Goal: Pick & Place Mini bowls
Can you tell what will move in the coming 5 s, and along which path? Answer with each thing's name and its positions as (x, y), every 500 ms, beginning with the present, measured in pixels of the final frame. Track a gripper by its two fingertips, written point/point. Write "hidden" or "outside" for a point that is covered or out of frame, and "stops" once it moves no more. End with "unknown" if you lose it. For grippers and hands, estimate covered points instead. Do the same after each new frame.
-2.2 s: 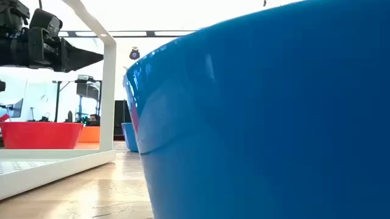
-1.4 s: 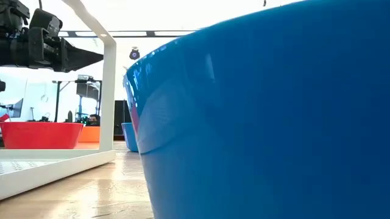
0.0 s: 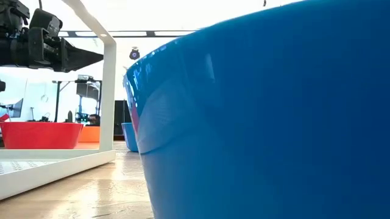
robot's left gripper: (103, 65)/(103, 65) (103, 65)/(103, 65) (103, 65)/(103, 65) (103, 65)/(103, 65) (104, 50)/(104, 50) (101, 43)/(101, 43) (97, 59)/(97, 59) (98, 75)/(98, 75) (92, 89)/(91, 89) (83, 105)/(79, 105) (76, 120)/(72, 120)
robot's right gripper: (301, 48)/(301, 48) (304, 29)/(304, 29) (305, 24)/(305, 24) stops

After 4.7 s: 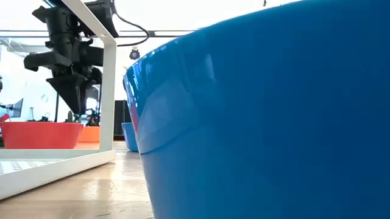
red bowl: (41, 137) (40, 137) (42, 137) (37, 126) (22, 96) (6, 67) hidden hidden hidden hidden hidden
robot's left gripper: (80, 111)/(76, 111) (75, 123)/(71, 124) (70, 130)/(67, 130) (69, 114)/(69, 114) (66, 87)/(66, 87) (10, 70)/(10, 70) outside outside outside outside outside
robot's right gripper: (304, 23)/(304, 23) (304, 23)/(304, 23) (304, 23)/(304, 23) (304, 23)/(304, 23) (304, 23)/(304, 23) (304, 24)/(304, 24) (319, 22)/(319, 22) (321, 24)/(321, 24) (321, 24)/(321, 24) (327, 21)/(327, 21) (327, 21)/(327, 21)

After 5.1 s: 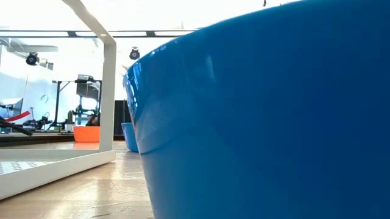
robot's left gripper: outside outside outside outside outside outside outside (28, 46)/(21, 41) (95, 48)/(96, 48) (95, 63)/(98, 64) (93, 77)/(96, 78)
robot's right gripper: (327, 21)/(327, 21) (327, 21)/(327, 21) (327, 21)/(327, 21) (327, 21)/(327, 21) (327, 21)/(327, 21) (327, 21)/(327, 21) (327, 21)/(327, 21) (321, 18)/(321, 18) (304, 32)/(304, 32) (304, 28)/(304, 28) (304, 27)/(304, 27)

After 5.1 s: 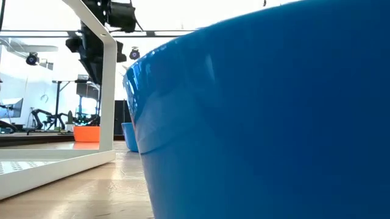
orange bowl: (90, 134) (90, 134) (90, 134) (90, 134) (86, 130) (83, 108) (76, 88) (54, 79) (25, 82) (5, 104) (2, 97)
robot's left gripper: (96, 82)/(99, 83) (100, 102)/(103, 102) (103, 116)/(106, 117) (100, 128)/(103, 129) (100, 132)/(100, 132) (91, 111)/(91, 111) (81, 82)/(81, 82) (59, 67)/(59, 67) outside outside outside

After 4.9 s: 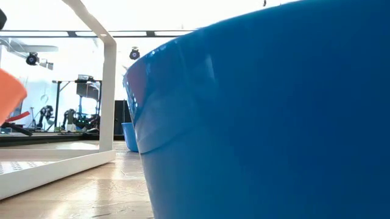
robot's left gripper: outside outside outside outside outside outside outside outside outside (70, 10)/(68, 8) outside
robot's right gripper: (303, 34)/(303, 34) (303, 34)/(303, 34) (303, 34)/(303, 34) (303, 35)/(303, 35) (303, 37)/(303, 37) (303, 36)/(303, 36) (303, 36)/(303, 36) (303, 36)/(303, 36) (303, 36)/(303, 36) (304, 29)/(304, 29) (295, 31)/(295, 31)

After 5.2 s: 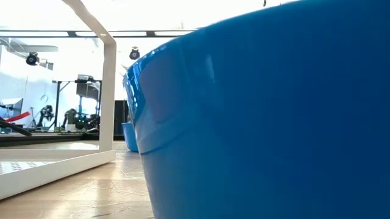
blue bowl: (151, 137) (151, 137) (151, 137) (151, 137) (151, 137) (151, 137) (151, 137) (150, 137) (149, 137) (135, 119) (121, 101)
robot's left gripper: outside (99, 32)/(102, 31) (110, 62)/(114, 62) (125, 81)/(129, 81) (130, 102)/(133, 103) (130, 116)/(133, 116) (130, 119)/(134, 120) (126, 119)/(130, 120) (125, 130)/(128, 131) (129, 128)/(129, 128) (111, 90)/(111, 90)
robot's right gripper: (287, 29)/(287, 29) (263, 31)/(263, 31) (252, 25)/(252, 25) stops

